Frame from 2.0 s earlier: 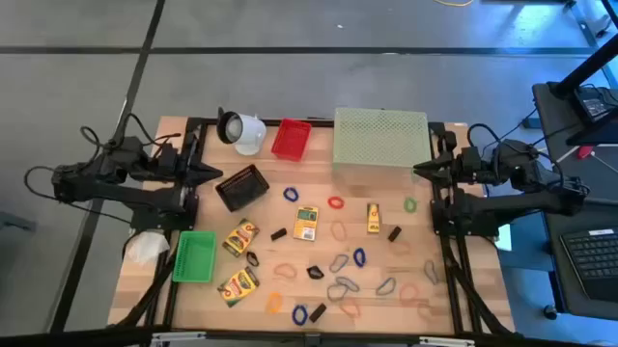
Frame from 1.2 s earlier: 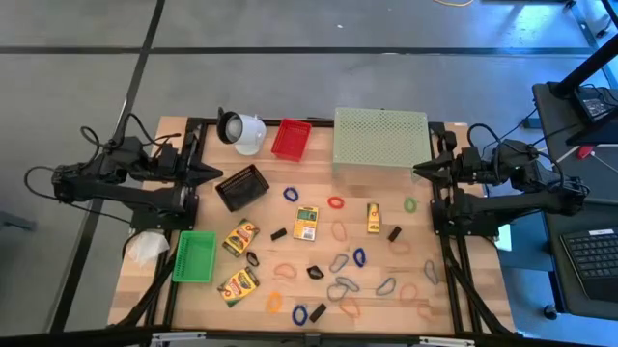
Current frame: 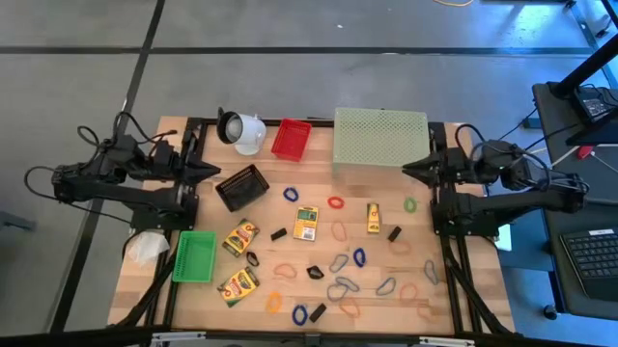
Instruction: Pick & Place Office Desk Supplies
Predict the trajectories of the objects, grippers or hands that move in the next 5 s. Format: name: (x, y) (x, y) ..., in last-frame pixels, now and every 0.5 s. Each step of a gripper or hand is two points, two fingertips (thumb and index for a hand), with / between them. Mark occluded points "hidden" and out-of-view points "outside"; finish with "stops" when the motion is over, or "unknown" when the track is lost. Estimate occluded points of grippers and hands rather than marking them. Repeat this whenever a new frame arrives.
black folded hair tie: (279, 234) (279, 234) (279, 234) (279, 234) (279, 234) (279, 234) (278, 231) (276, 216) (273, 200) hidden hidden
robot's left gripper: (223, 170)/(223, 171) (222, 168)/(222, 169) (233, 166)/(233, 167) (274, 187)/(273, 198) (282, 219)/(281, 230) (278, 230)/(277, 240) (276, 233)/(275, 241) (276, 234)/(276, 234) (273, 206)/(273, 208) (256, 178)/(257, 179) (240, 178)/(241, 179)
robot's right gripper: (401, 171)/(401, 168) (390, 187)/(390, 184) (390, 203)/(391, 201) (386, 205)/(387, 203) (383, 203)/(384, 201) (383, 201)/(384, 199) (383, 201)/(384, 199) (383, 201)/(384, 199) (378, 192)/(379, 190) (373, 187)/(374, 184) (370, 179)/(370, 176)

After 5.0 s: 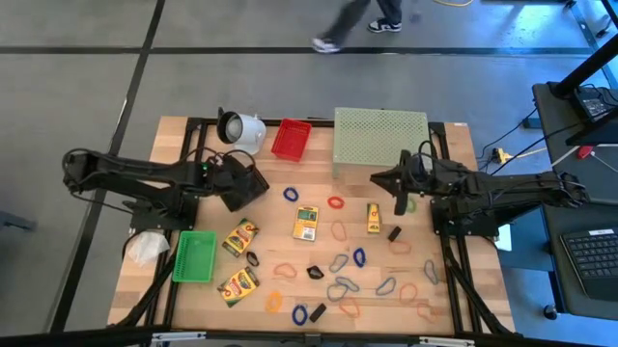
blue hair tie: (291, 195) (291, 195) (291, 195) (291, 195) (291, 195) (291, 195) (291, 195) (291, 195) (292, 195) hidden (315, 193)
robot's left gripper: (240, 178)/(241, 179) (244, 187)/(244, 188) (243, 188)/(245, 190) (242, 187)/(247, 191) (268, 178)/(272, 186) (290, 185)/(291, 198) (291, 193)/(291, 205) (293, 196)/(292, 207) (292, 204)/(292, 207) (303, 199)/(303, 201) (318, 195)/(318, 197)

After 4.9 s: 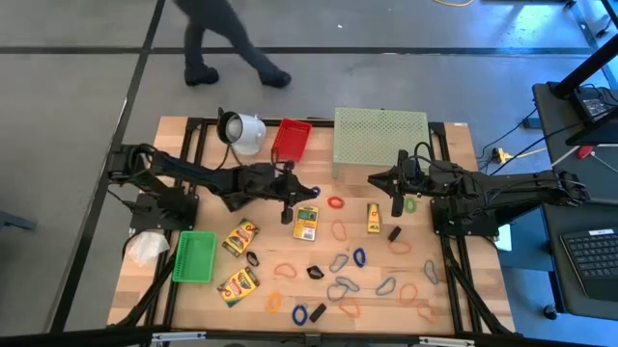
blue hair tie: (314, 192) (322, 197) (301, 140) (288, 122) hidden hidden hidden (297, 140) stops
robot's left gripper: (316, 195)/(316, 196) (322, 199)/(322, 201) (304, 141)/(305, 142) (291, 126)/(292, 127) (297, 128)/(298, 129) (301, 129)/(302, 130) (296, 134)/(300, 137) (310, 141)/(314, 148) (330, 198)/(329, 208) stops

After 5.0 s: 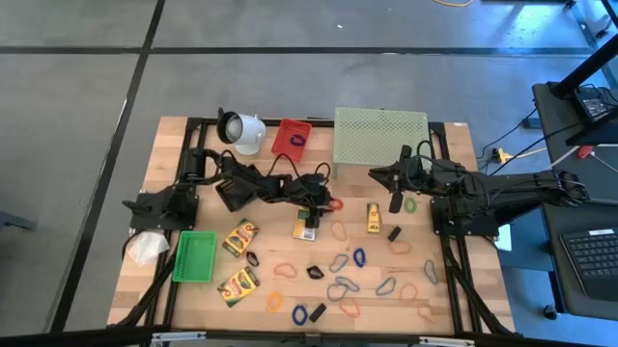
red hair tie: (335, 204) (333, 204) (336, 204) (340, 204) (332, 190) (317, 168) (302, 145) (297, 142) (294, 144) stops
robot's left gripper: (333, 201)/(332, 211) (328, 208)/(327, 213) (329, 210)/(329, 211) (336, 208)/(336, 209) (335, 209)/(334, 211) (317, 171)/(318, 172) (295, 140)/(296, 140) (294, 142)/(295, 145) (292, 155)/(296, 163) (255, 222)/(255, 231) (251, 253)/(247, 263)

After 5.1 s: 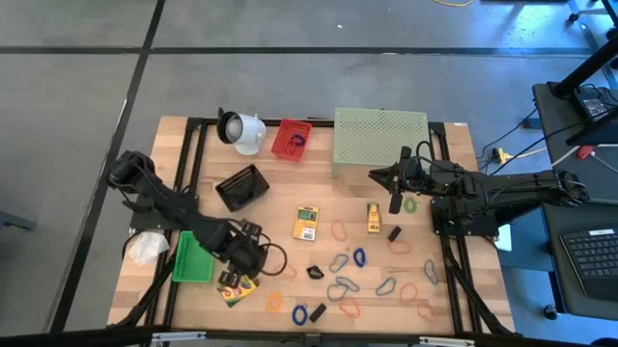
robot's left gripper: (254, 254)/(250, 264) (255, 256)/(250, 266) (253, 259)/(251, 263) (249, 257)/(249, 257) (251, 224)/(250, 224) (248, 179)/(249, 180) (240, 168)/(241, 168) (233, 172)/(234, 172) (242, 180)/(242, 180) (240, 178)/(245, 182) (248, 181)/(253, 187)

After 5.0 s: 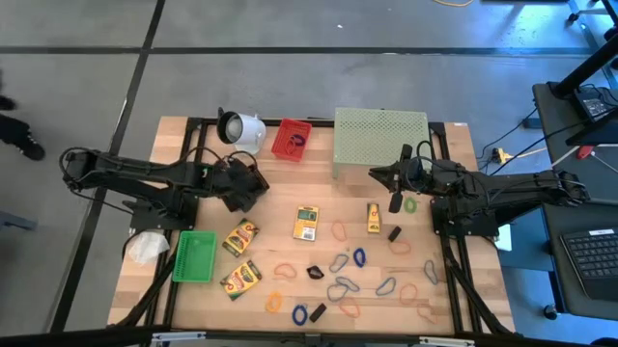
salmon pink rubber band: (285, 271) (285, 271) (285, 271) (285, 271) (285, 271) (285, 270) (295, 239) (296, 230) (289, 227) (272, 214) (256, 194)
hand on the left: outside outside (107, 37)/(115, 40) (170, 20)/(176, 25) (271, 2)/(276, 7) (365, 1)/(371, 3) outside outside outside outside outside
hand on the right: outside (39, 18)/(46, 18) (100, 16)/(108, 18) outside outside outside outside outside outside outside outside
robot's left gripper: (248, 181)/(253, 187) (279, 218)/(279, 226) (284, 253)/(282, 262) (284, 269)/(280, 278) (283, 269)/(279, 278) (280, 273)/(280, 273) (295, 244)/(295, 244) (294, 232)/(295, 233) (288, 234)/(288, 235) (267, 197)/(267, 198) (257, 201)/(257, 201)

